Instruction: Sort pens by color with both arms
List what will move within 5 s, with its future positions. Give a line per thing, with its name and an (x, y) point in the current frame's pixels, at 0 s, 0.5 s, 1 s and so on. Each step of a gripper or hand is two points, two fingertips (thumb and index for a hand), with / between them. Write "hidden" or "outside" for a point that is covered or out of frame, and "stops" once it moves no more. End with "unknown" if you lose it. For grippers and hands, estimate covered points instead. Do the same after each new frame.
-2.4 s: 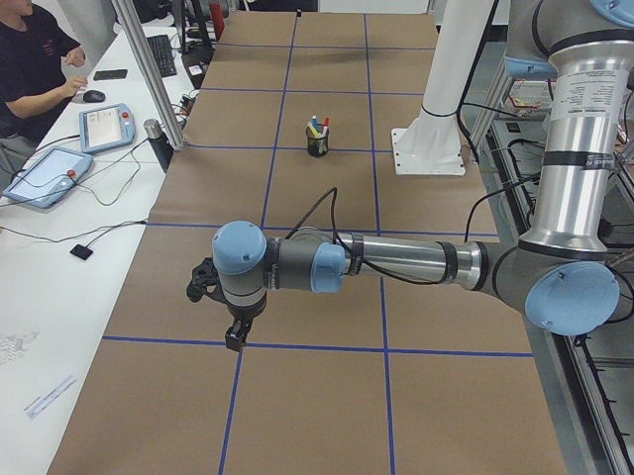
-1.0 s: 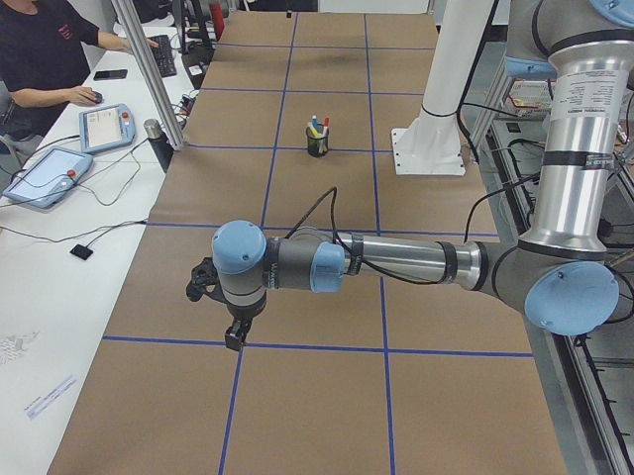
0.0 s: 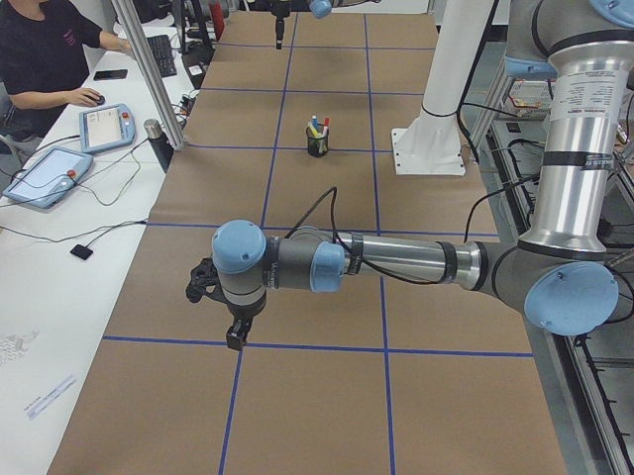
hand on the right: (130, 52)/(138, 53) (128, 52)/(135, 55) (128, 52)/(135, 56) (128, 52)/(135, 56) (128, 52)/(135, 57) (128, 52)/(135, 58) (128, 52)/(135, 58) (128, 52)/(135, 58) (118, 46)/(123, 50) (90, 27)/(90, 28) (61, 9)/(57, 5)
robot's right gripper: (280, 51)/(280, 44) (282, 72)/(284, 65) (291, 90)/(294, 82) (305, 102)/(308, 91) (307, 106)/(310, 94) (309, 113)/(311, 100) (313, 117)/(313, 104) (317, 119)/(315, 107) (313, 122)/(311, 111) stops

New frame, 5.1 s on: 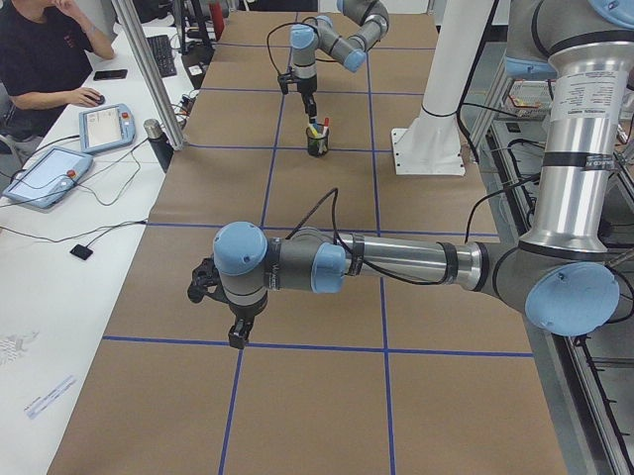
blue pen: (317, 134) (317, 134) (317, 134) (317, 134) (317, 134) (317, 134) (317, 134) (316, 132) (313, 126) (309, 120) (305, 112)
robot's right gripper: (313, 124)/(309, 115) (315, 124)/(310, 116) (314, 124)/(310, 118) (315, 124)/(311, 119) (317, 125)/(313, 121) (317, 126)/(314, 122) (317, 126)/(314, 123) (317, 126)/(315, 124) (319, 125)/(318, 123) (314, 116)/(313, 115) (302, 101)/(301, 100)

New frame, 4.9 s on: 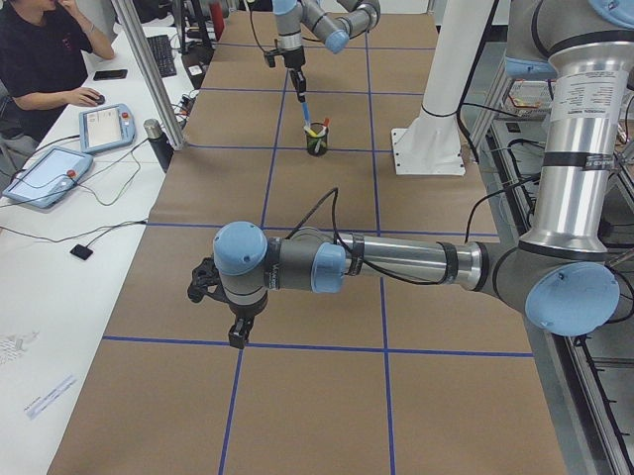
blue pen: (306, 114) (296, 101) (280, 94) (262, 90) (258, 94) (257, 100) (256, 106) (261, 113) (267, 121) hidden hidden
robot's left gripper: (244, 340)/(258, 304) (245, 341)/(260, 305) (247, 342)/(261, 306) (247, 339)/(261, 303) (248, 338)/(262, 302) (250, 337)/(264, 301) (252, 335)/(265, 299) (252, 333)/(265, 297) (248, 327)/(261, 291) (246, 285)/(254, 251) (266, 212)/(265, 182)
robot's right gripper: (303, 103)/(302, 101) (295, 89)/(294, 88) (279, 81)/(279, 79) (263, 79)/(263, 77) (259, 86)/(260, 84) (258, 93)/(259, 91) (258, 101)/(259, 98) (260, 105)/(261, 99) (262, 105)/(264, 91) (269, 84)/(268, 72) (276, 79)/(274, 67)

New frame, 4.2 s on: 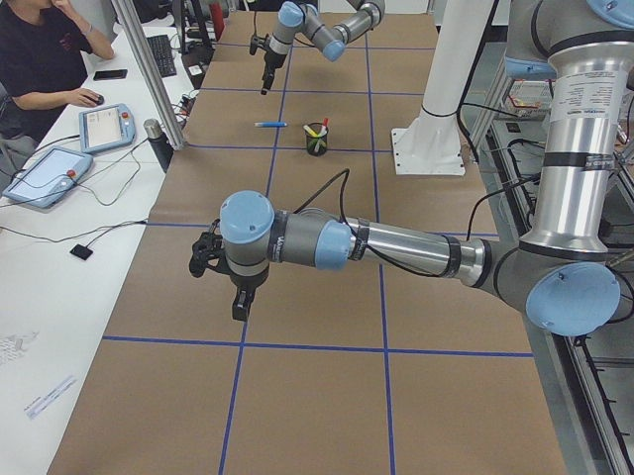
robot's left gripper: (244, 313)/(255, 277) (254, 251)/(258, 218) (281, 179)/(275, 152) (306, 138)/(294, 117) (298, 120)/(285, 103) (295, 115)/(284, 102) (313, 124)/(304, 113) (322, 127)/(313, 117) (322, 128)/(313, 117) (324, 127)/(316, 117) (330, 126)/(322, 118)
robot's right gripper: (264, 96)/(265, 83) (273, 80)/(272, 68) (277, 79)/(276, 67) stops

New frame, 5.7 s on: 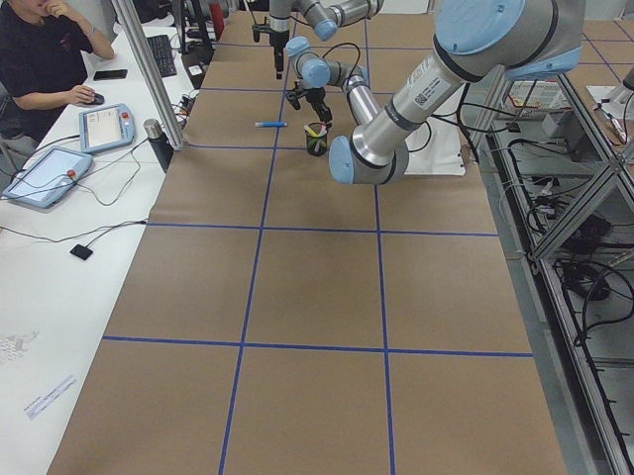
white marker with red cap: (322, 135) (322, 135) (322, 135) (323, 137) (323, 137) (324, 135) (324, 126) (325, 115) (316, 108) (291, 107) (275, 111)
hand on the left: (87, 88)/(95, 94) (87, 88)/(95, 94) (86, 86)/(93, 91) (87, 80)/(94, 85) (101, 71)/(108, 76) (100, 67)/(106, 72) (101, 67)/(106, 72) (105, 68)/(111, 73) stops
hand on the right: (54, 14)/(46, 6) (54, 14)/(46, 6) (49, 19)/(41, 13) (48, 33)/(40, 30) (73, 66)/(68, 72) (81, 72)/(76, 80) stops
robot's left gripper: (329, 128)/(324, 122) (329, 129)/(324, 123) (330, 130)/(325, 125) (330, 129)/(326, 126) (330, 129)/(328, 127) (330, 127)/(328, 126) (335, 117)/(334, 115) (338, 105)/(336, 103) (328, 95)/(327, 92) (302, 98)/(301, 94) (281, 108)/(281, 104)

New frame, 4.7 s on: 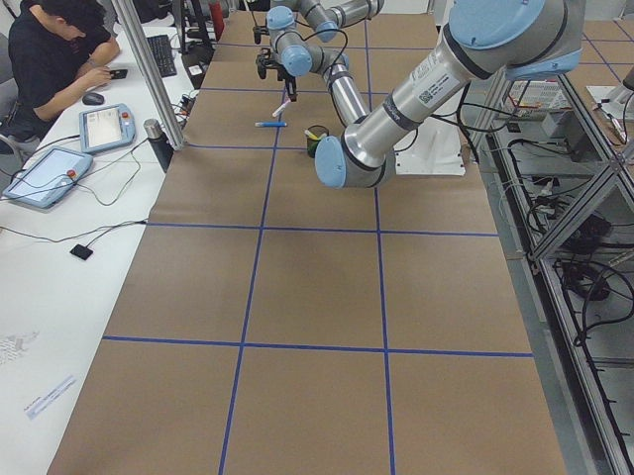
white marker with red cap: (283, 107) (272, 113) (260, 118) (263, 126) (271, 134) stops
robot's left gripper: (294, 101)/(294, 98) (276, 112)/(276, 109) (267, 116)/(267, 113) (269, 120)/(270, 116) (272, 121)/(272, 113) (267, 120)/(269, 110) (267, 132)/(270, 121) (266, 145)/(270, 134) (262, 153)/(265, 143) (261, 161)/(264, 150) (264, 163)/(267, 153)
robot's right gripper: (281, 82)/(279, 72) (281, 82)/(280, 72) (282, 81)/(280, 71) (282, 81)/(280, 71) (281, 80)/(280, 70) (279, 82)/(278, 72) (281, 91)/(283, 81) (289, 100)/(296, 91) (300, 108)/(314, 100) (309, 115)/(325, 105) (311, 130)/(327, 119)

